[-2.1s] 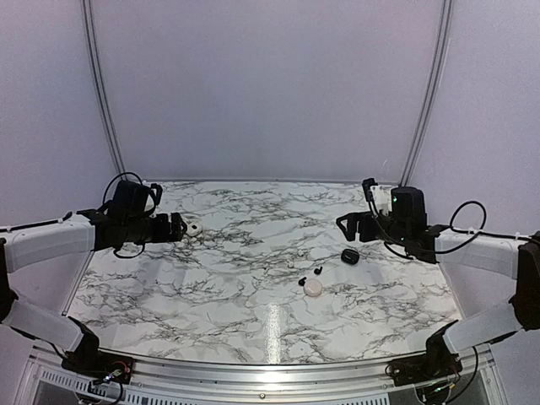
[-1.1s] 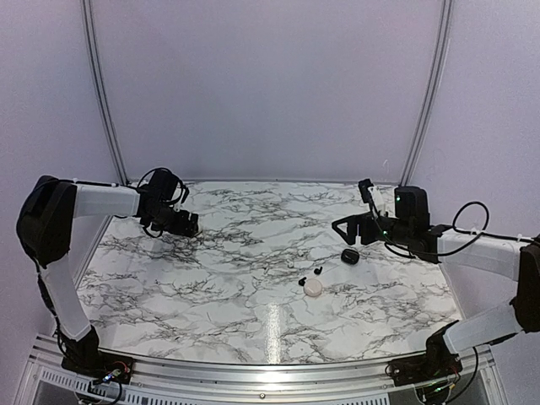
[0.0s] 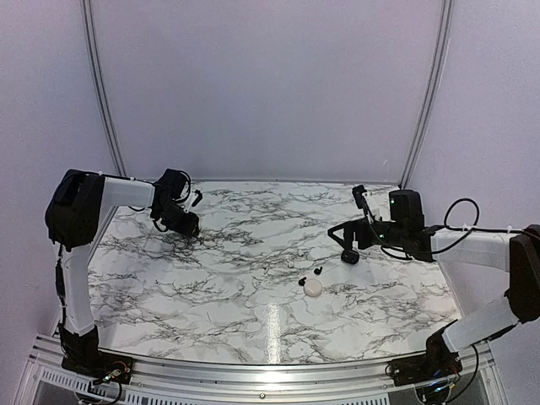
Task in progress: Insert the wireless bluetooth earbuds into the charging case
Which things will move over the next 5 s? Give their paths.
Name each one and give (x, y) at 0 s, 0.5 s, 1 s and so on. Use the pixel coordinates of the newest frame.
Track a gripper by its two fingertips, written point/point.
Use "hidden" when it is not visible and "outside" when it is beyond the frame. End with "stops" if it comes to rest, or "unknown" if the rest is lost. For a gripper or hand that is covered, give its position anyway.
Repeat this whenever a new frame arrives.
white charging case: hidden hidden (227, 252) (238, 258) (239, 262) (239, 262) (239, 262) (239, 264) (240, 269) (237, 267) (237, 247)
robot's left gripper: (184, 229)/(196, 234) (195, 243)/(207, 250) (211, 250)/(222, 263) (229, 253)/(240, 270) (232, 255)/(242, 273) (233, 254)/(244, 272) (232, 252)/(247, 278) (219, 245)/(236, 269) (221, 245)/(235, 265) (209, 232)/(225, 247) (190, 235)/(201, 252)
robot's right gripper: (329, 232)/(350, 226) (319, 237)/(338, 231) (283, 251)/(296, 247) (252, 263)/(259, 260) (246, 264)/(251, 261) (242, 266)/(244, 265) (242, 267)/(244, 266) (244, 266)/(245, 263) (242, 275)/(242, 270) (243, 283)/(241, 278) (241, 257)/(240, 250)

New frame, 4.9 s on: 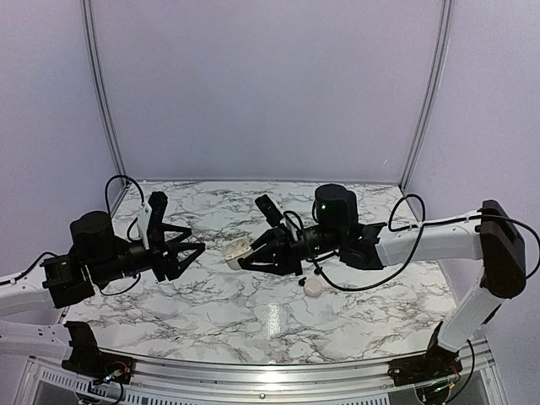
white charging case: (238, 253) (233, 232) (229, 224) stops
robot's left gripper: (189, 232)/(204, 248) (210, 244)/(213, 263) (216, 240)/(219, 256) (221, 231)/(224, 243) (224, 229)/(227, 236) (224, 230)/(226, 237) (223, 231)/(225, 238) (226, 236)/(228, 243) (227, 234)/(230, 244) (228, 231)/(232, 242) (226, 228)/(231, 238)
robot's right gripper: (242, 264)/(241, 258) (237, 239)/(235, 233) (231, 235)/(229, 229) (230, 234)/(228, 228) (230, 234)/(228, 228) (231, 234)/(229, 228) (235, 236)/(233, 229) stops

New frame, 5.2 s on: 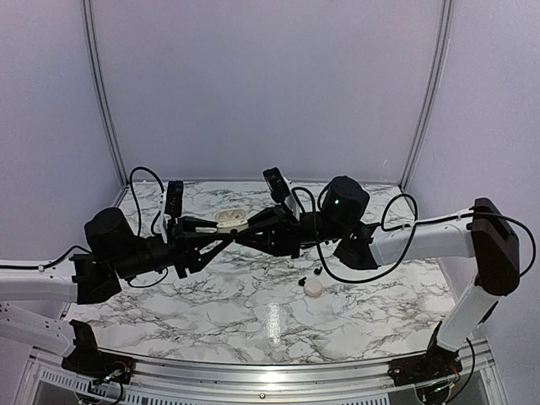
white charging case: (231, 223) (230, 223) (229, 224) (227, 228) (228, 235) (228, 242) (225, 246) stops
robot's left gripper: (226, 227)/(231, 238) (227, 226)/(231, 236) (227, 228)/(230, 234) (225, 235)/(227, 242) (226, 240)/(228, 248) (225, 245)/(228, 253) (221, 250)/(225, 257) stops
robot's right gripper: (236, 237)/(234, 232) (234, 238)/(232, 233) (234, 237)/(232, 232) (243, 236)/(238, 221) (235, 226)/(234, 214) (245, 220)/(247, 211) (287, 222)/(297, 215) (290, 254)/(299, 249) (286, 268)/(295, 262) stops

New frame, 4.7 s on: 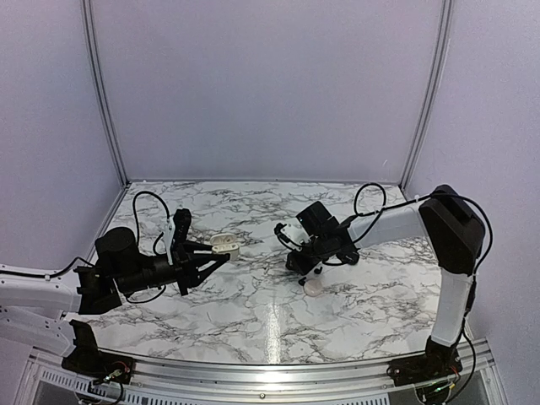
white charging case: (225, 246) (224, 249) (221, 249) (220, 249) (219, 249) (219, 248) (219, 248) (219, 247) (219, 247) (218, 249) (212, 259)
robot's left gripper: (221, 251)/(225, 258) (220, 253)/(224, 260) (217, 254)/(222, 261) (216, 253)/(220, 260) (216, 253)/(220, 260) (215, 253)/(220, 260) (215, 253)/(219, 260) (215, 252)/(219, 259) (215, 252)/(219, 259) (214, 254)/(218, 261) (211, 265)/(215, 273)
robot's right gripper: (288, 267)/(293, 262) (288, 266)/(290, 264) (285, 258)/(292, 252) (279, 258)/(288, 248) (283, 263)/(290, 256) (283, 268)/(288, 262) (280, 265)/(287, 258) (279, 264)/(285, 258) (278, 265)/(283, 260) (278, 265)/(281, 261) (284, 265)/(287, 262)

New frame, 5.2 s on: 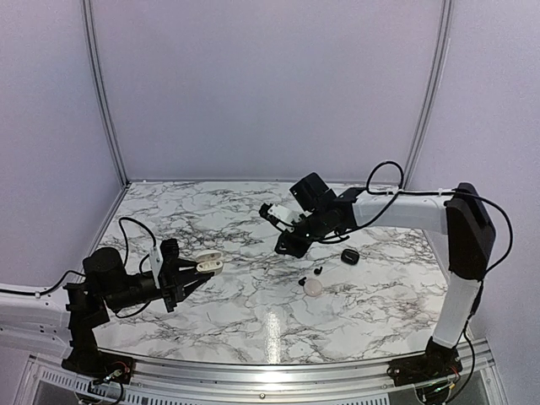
white charging case: (209, 263) (206, 260) (204, 244) (203, 237) (202, 237) (201, 236) (200, 235) (198, 234) stops
white earbud: hidden hidden (222, 230) (205, 230) hidden hidden hidden hidden hidden hidden hidden
robot's left gripper: (205, 266)/(209, 275) (202, 263)/(206, 272) (201, 248)/(206, 256) (201, 241)/(207, 248) (201, 239)/(207, 246) (200, 239)/(207, 246) (200, 238)/(206, 245) (199, 237)/(206, 244) stops
robot's right gripper: (277, 251)/(280, 247) (258, 228)/(260, 223) (224, 231)/(226, 226) (206, 231)/(209, 227) (200, 229)/(203, 225) (195, 231)/(198, 227) (194, 223)/(198, 219) (191, 228)/(195, 224) stops

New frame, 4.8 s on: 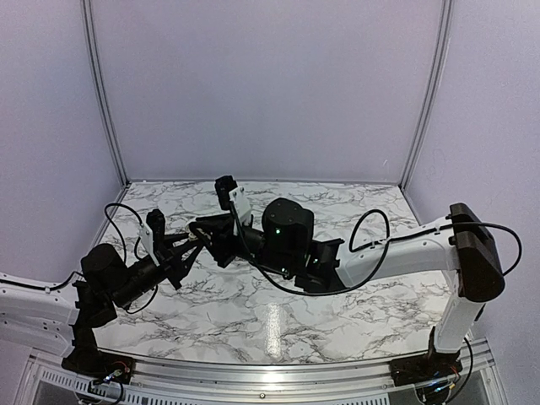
robot's right gripper: (192, 226)/(196, 223) (192, 228)/(197, 225) (191, 231)/(198, 226) (188, 234)/(200, 226) (191, 230)/(207, 220) (229, 203)/(246, 192) (303, 220)/(317, 215) (296, 249)/(307, 241) (295, 256)/(305, 248) (296, 263)/(304, 257) (296, 255)/(304, 248)

